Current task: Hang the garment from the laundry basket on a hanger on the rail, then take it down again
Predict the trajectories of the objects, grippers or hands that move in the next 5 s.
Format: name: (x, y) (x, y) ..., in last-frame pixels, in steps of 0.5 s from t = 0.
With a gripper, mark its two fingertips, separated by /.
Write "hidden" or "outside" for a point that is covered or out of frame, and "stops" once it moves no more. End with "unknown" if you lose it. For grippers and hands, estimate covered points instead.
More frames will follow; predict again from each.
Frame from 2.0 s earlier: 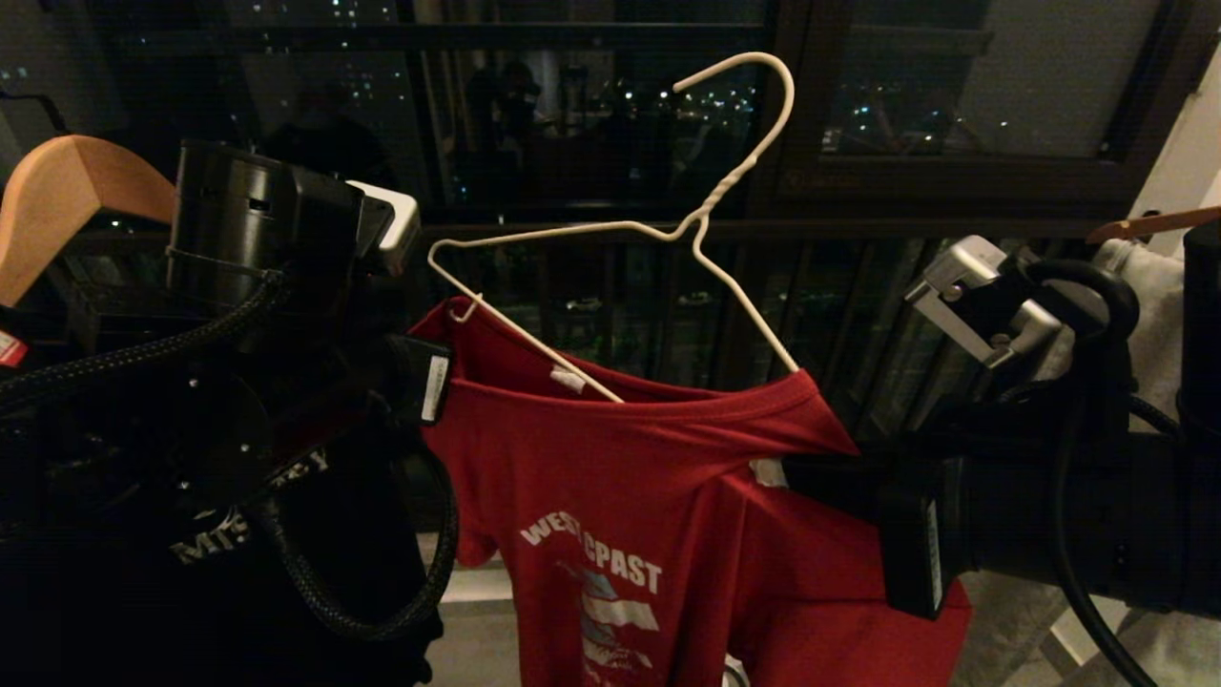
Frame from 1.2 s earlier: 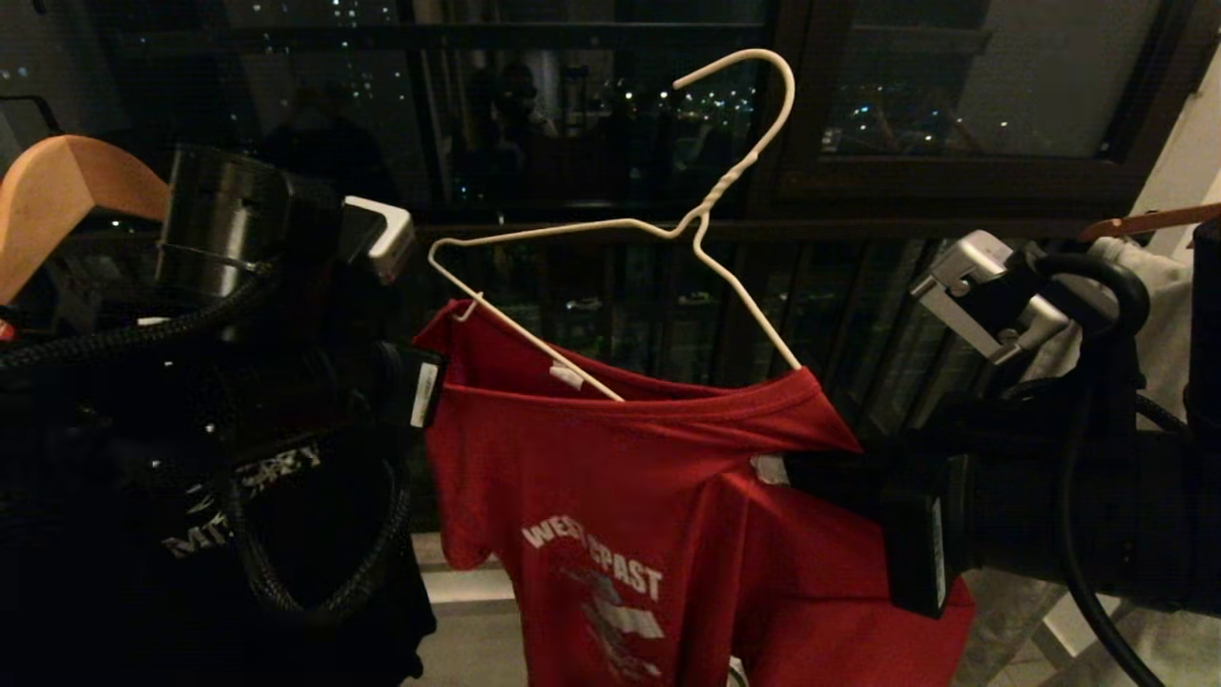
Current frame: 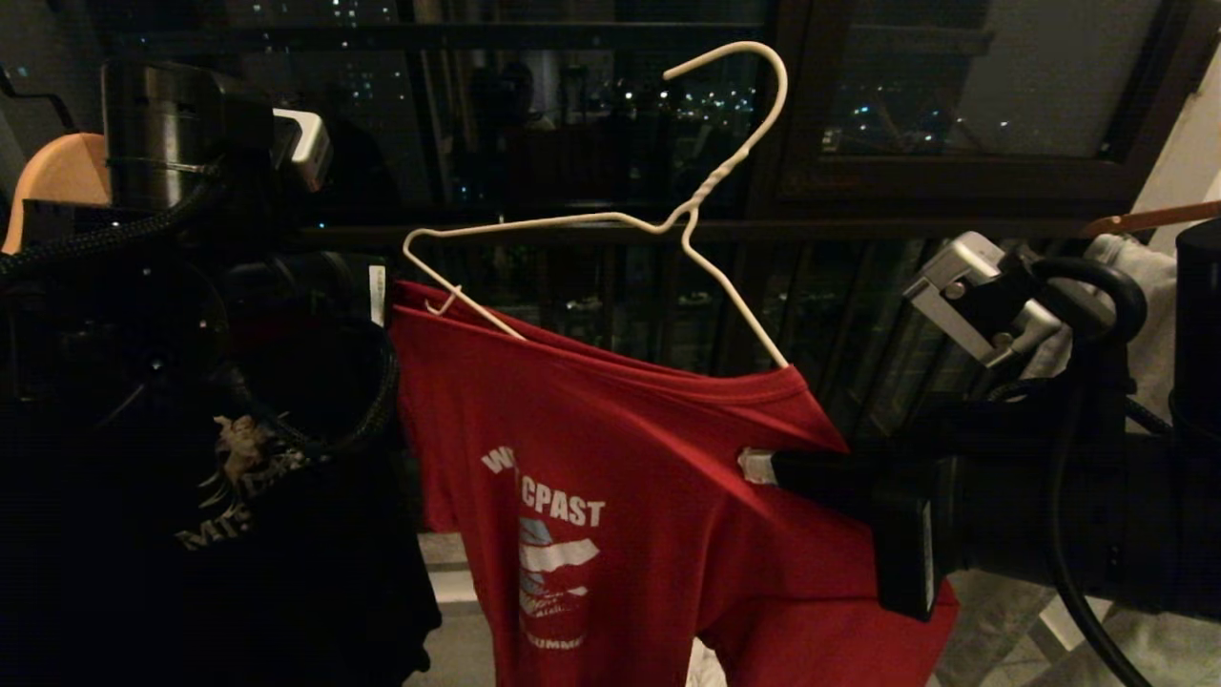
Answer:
white wire hanger: (643, 307) (643, 310) (645, 306) (646, 303) (643, 298) (650, 296) (655, 293) (665, 288) (679, 281) (676, 298) (675, 281)
red printed T-shirt: (645, 515) (645, 517) (646, 514) (645, 511) (635, 506) (649, 510) (654, 514) (665, 527) (694, 536) (709, 547) (703, 544)
robot's left gripper: (326, 262)/(331, 263) (333, 280)/(337, 280) (343, 292)/(347, 293) (323, 260)/(327, 260) (296, 237)/(301, 237) (318, 257)/(322, 257) (321, 265)/(326, 265) (348, 287)/(353, 288) (421, 340)/(425, 341) (427, 353)/(462, 362) (400, 350)/(487, 376)
robot's right gripper: (776, 455)/(781, 452) (776, 459)/(780, 455) (777, 456)/(781, 453) (781, 451)/(785, 448) (780, 452)/(784, 449) (788, 451)/(792, 448) (789, 461)/(793, 457) (785, 467)/(788, 462) (777, 448)/(781, 445) (767, 449)/(772, 446) (746, 429)/(750, 427)

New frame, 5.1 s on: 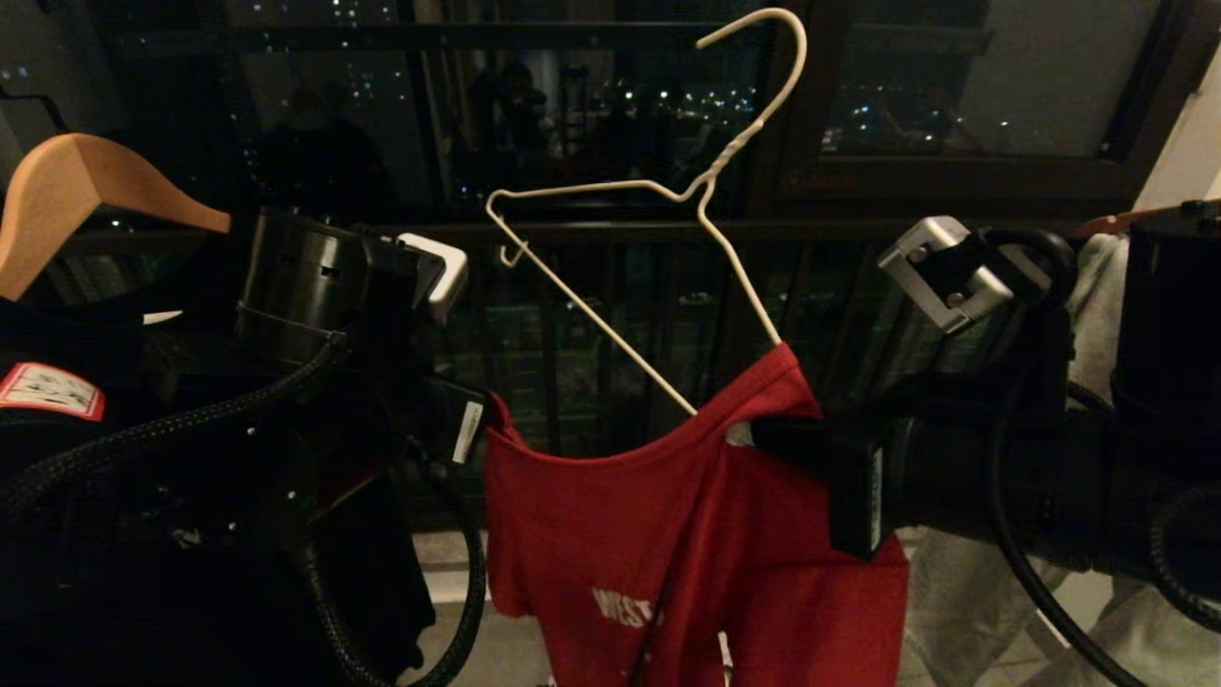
white wire hanger: (675, 279) (657, 316) (651, 332) (651, 334) (658, 333) (661, 338) (647, 382) (632, 439) (622, 493) (616, 519) (612, 531)
red printed T-shirt: (702, 544) (681, 553) (683, 562) (691, 564) (722, 564) (733, 565) (737, 585) (749, 612) (765, 639) (794, 651) (815, 658)
robot's left gripper: (398, 353)/(487, 381) (372, 348)/(482, 383) (401, 385)/(506, 428) (413, 448)/(513, 490) (432, 455)/(524, 476) (413, 417)/(501, 430) (376, 394)/(382, 395) (361, 411)/(362, 412) (371, 444)/(372, 446) (372, 460)/(375, 475) (385, 468)/(385, 527)
robot's right gripper: (744, 424)/(748, 421) (728, 440)/(732, 438) (721, 451)/(725, 448) (720, 450)/(725, 448) (723, 447)/(727, 445) (728, 441)/(732, 439) (723, 474)/(727, 472) (730, 545)/(733, 542) (763, 616)/(765, 610) (791, 658)/(791, 650) outside

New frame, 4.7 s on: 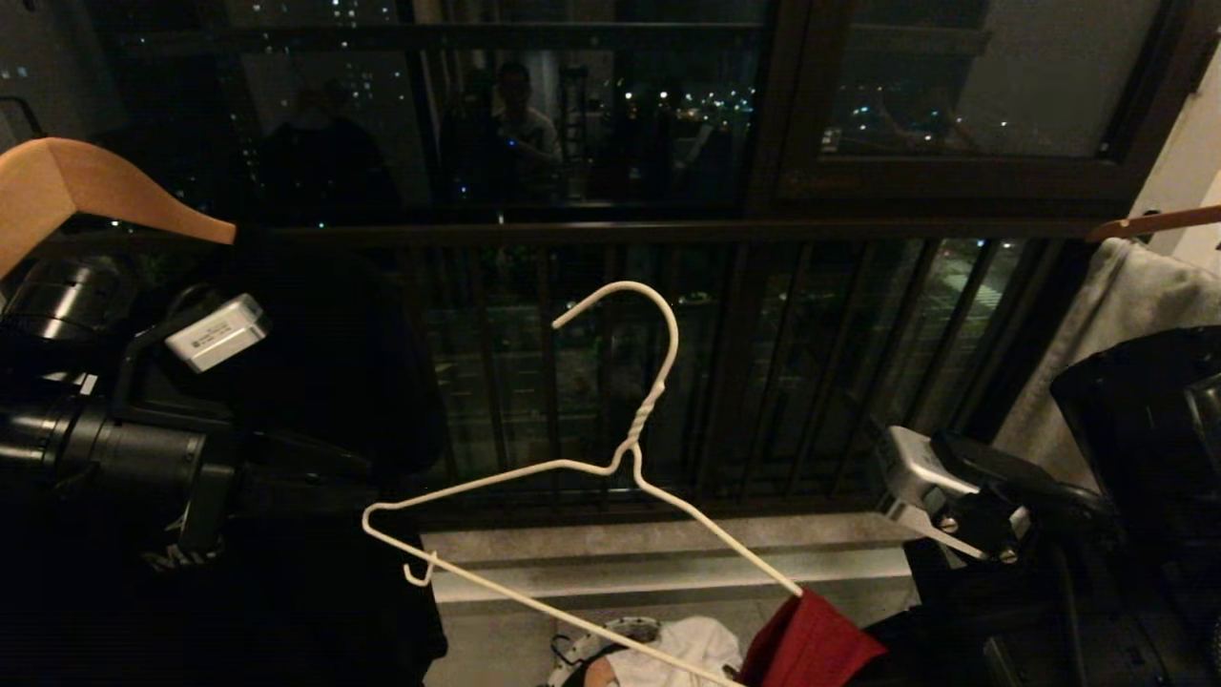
white wire hanger: (614, 527) (611, 534) (607, 538) (600, 549) (592, 559) (584, 568) (576, 574) (574, 574) (576, 569) (578, 548) (582, 530)
red printed T-shirt: (805, 655) (819, 660) (838, 664) (843, 669) (841, 673) (843, 673) (842, 671) (838, 669) (834, 663) (822, 648) (805, 631)
robot's left gripper: (368, 455)/(373, 486) (399, 482)/(395, 555) (423, 496)/(393, 596) (432, 505)/(392, 624) (440, 518)/(396, 649) (435, 546)/(409, 621) (423, 577)/(420, 586) (423, 580)/(419, 590) (423, 576)/(419, 585) (429, 551)/(425, 559) (448, 533)/(445, 540)
robot's right gripper: (796, 677)/(796, 669) outside outside outside outside outside outside outside outside/(801, 662) outside/(763, 578) (736, 652)/(762, 547)

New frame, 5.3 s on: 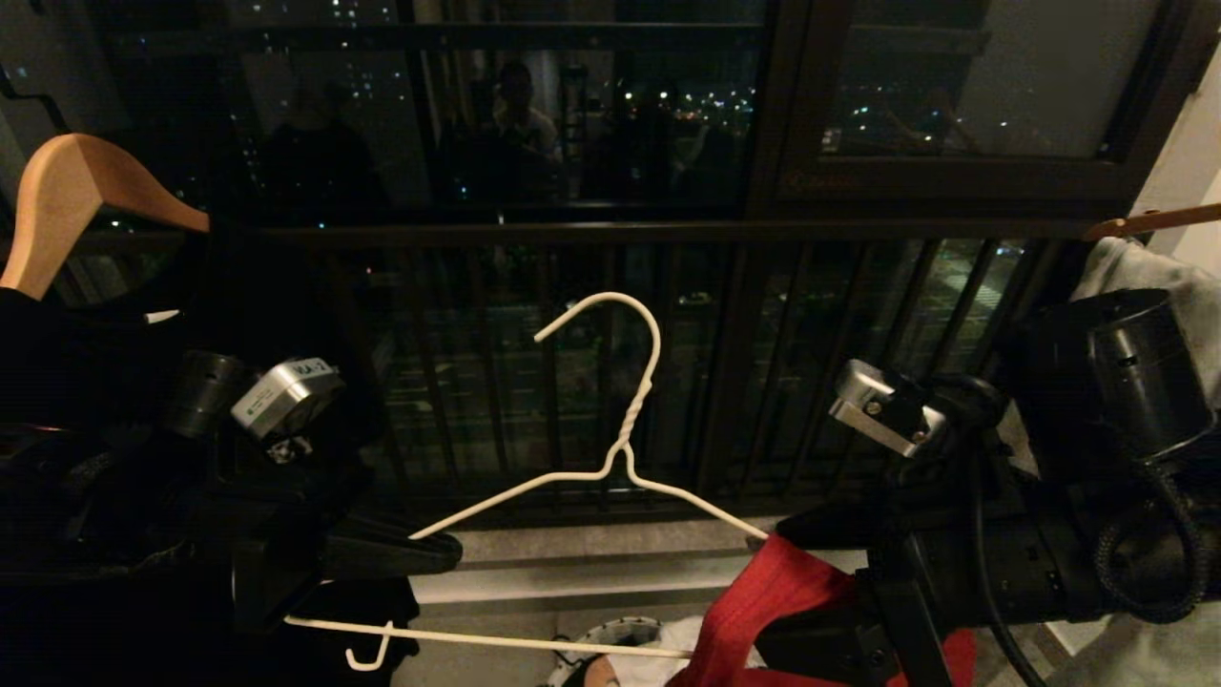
white wire hanger: (586, 534) (595, 533) (594, 528) (568, 493) (558, 474) (555, 464) (551, 458) (542, 444) (531, 426) (511, 395) (487, 359)
red printed T-shirt: (792, 626) (768, 628) (759, 626) (759, 612) (745, 602) (749, 599) (760, 596) (777, 583) (803, 576) (774, 575) (737, 594)
robot's left gripper: (460, 540)/(456, 546) (470, 553)/(467, 558) (471, 553)/(468, 559) (447, 522)/(444, 528) (436, 506)/(433, 511) (432, 500)/(429, 505) (429, 496)/(427, 501) (423, 486)/(421, 491) (417, 479)/(414, 483) (384, 449)/(380, 454) (346, 421)/(342, 426)
robot's right gripper: (732, 634)/(764, 537) (753, 673)/(782, 564) (761, 655)/(792, 551) (762, 568)/(807, 491) (774, 581)/(816, 514) (781, 583)/(810, 537) (801, 549)/(802, 547) (833, 505)/(834, 504) (854, 473)/(856, 471) (798, 440)/(799, 440) (756, 473)/(758, 472)

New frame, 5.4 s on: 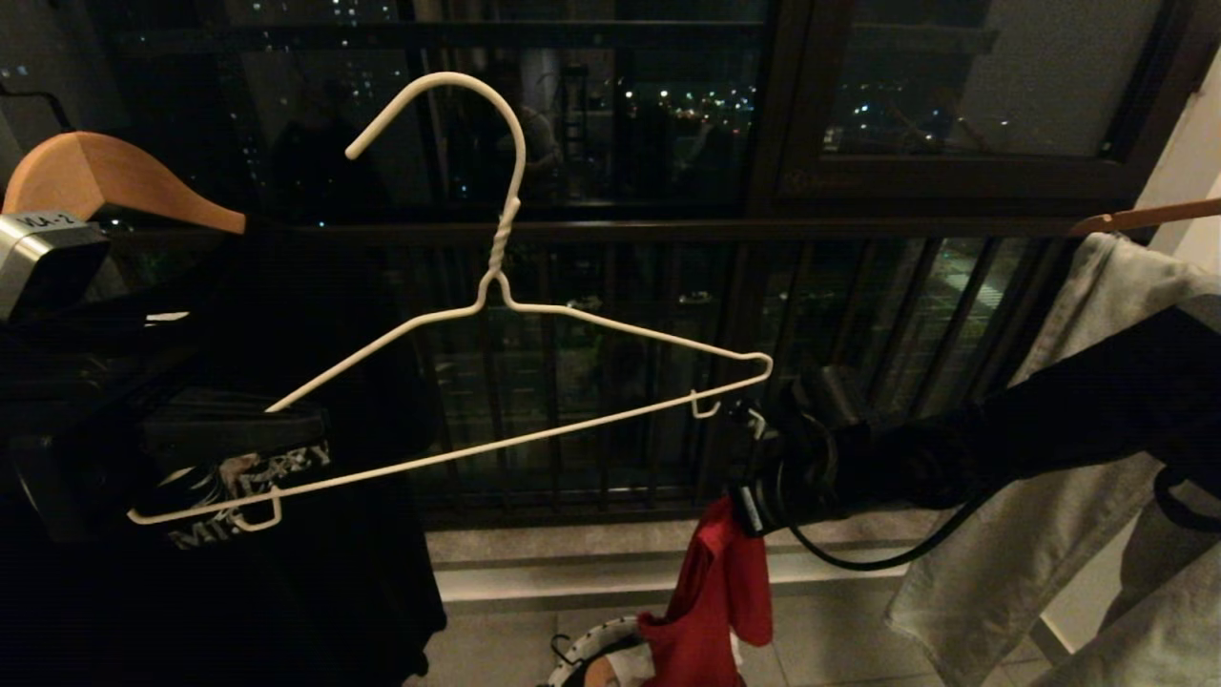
white wire hanger: (467, 330) (450, 316) (441, 309) (437, 306) (434, 303) (437, 304) (444, 309) (486, 314) (485, 260) (450, 228) (404, 181)
red printed T-shirt: (708, 609) (694, 619) (686, 623) (674, 635) (655, 658) (647, 668) stops
robot's left gripper: (324, 405)/(320, 411) (303, 395)/(299, 400) (294, 391)/(290, 397) (290, 386)/(286, 392) (288, 385)/(284, 391) (285, 381)/(281, 387) (300, 382)/(296, 387) (406, 361)/(407, 363) (425, 268)/(430, 267) (399, 255)/(405, 254) (362, 197)/(370, 195)
robot's right gripper: (726, 516)/(728, 515) (714, 546)/(715, 545) (708, 543)/(710, 542) (694, 543)/(710, 535) (687, 552)/(731, 531) (723, 566)/(756, 550) (771, 543)/(772, 542) (776, 490)/(777, 490) (774, 471)/(776, 471) stops

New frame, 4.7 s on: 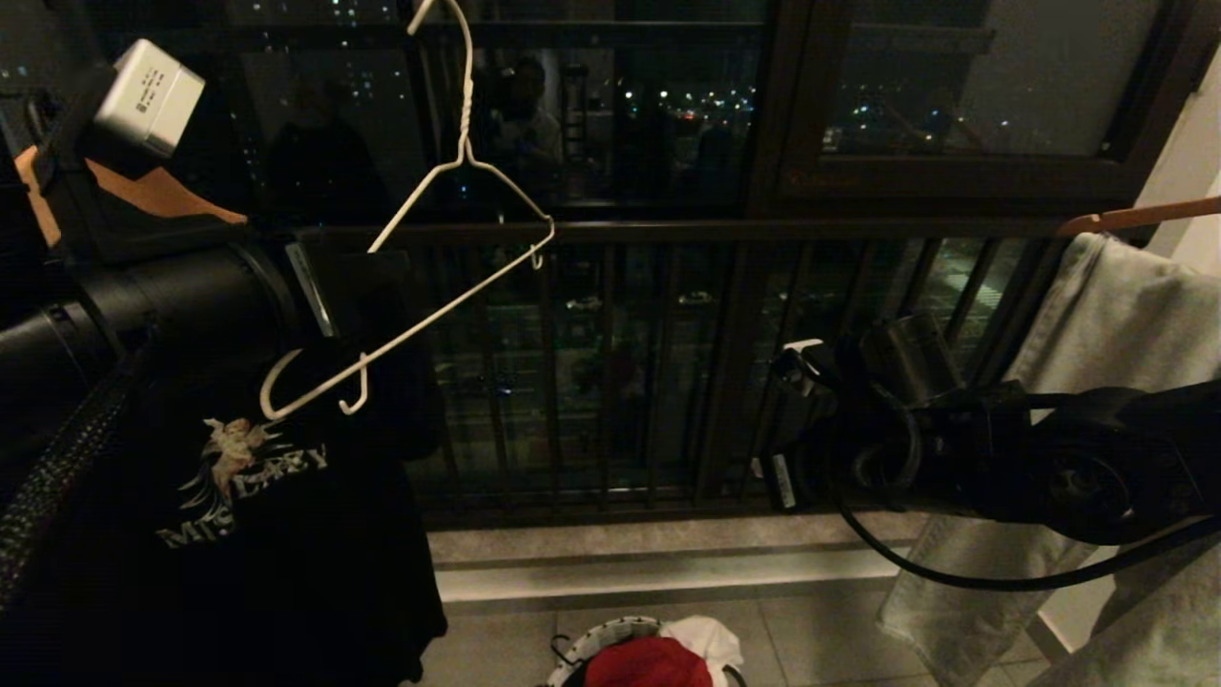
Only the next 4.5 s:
white wire hanger: (431, 219) (385, 152) (401, 139) (389, 151) (378, 164) (370, 187) (372, 215) (370, 217) (353, 215) (340, 213)
robot's left gripper: (389, 243)/(396, 241) (350, 168)/(358, 165) (364, 148)/(372, 145) (362, 175)/(370, 173) (342, 168)/(350, 165) (330, 200)/(339, 197) (348, 272)/(356, 270) (354, 271)/(362, 269) (300, 290)/(381, 281) (147, 331)/(243, 329)

